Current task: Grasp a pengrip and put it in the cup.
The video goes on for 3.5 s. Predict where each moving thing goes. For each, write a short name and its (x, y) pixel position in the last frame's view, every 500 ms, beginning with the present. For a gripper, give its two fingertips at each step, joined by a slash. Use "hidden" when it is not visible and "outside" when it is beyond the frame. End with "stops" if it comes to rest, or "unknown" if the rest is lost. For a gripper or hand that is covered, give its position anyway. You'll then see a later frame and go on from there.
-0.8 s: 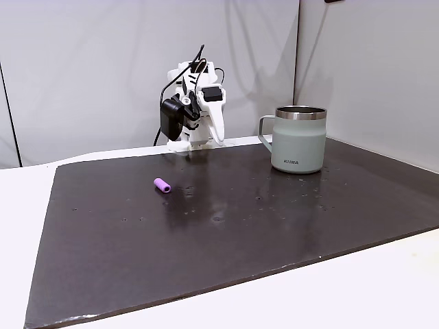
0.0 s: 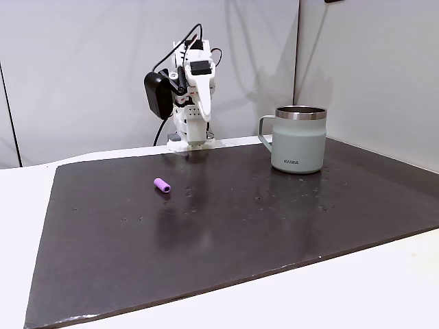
purple pen grip: (162, 185) (162, 185) (162, 185) (162, 185) (178, 170) (218, 133) (258, 95) (282, 73)
white robot gripper: (208, 121)/(206, 121) (181, 138)/(189, 138) (162, 159)/(177, 155) (154, 178)/(173, 170) (171, 173)/(186, 165) (213, 136)/(221, 129) (255, 98)/(256, 93) (281, 75)/(276, 71)

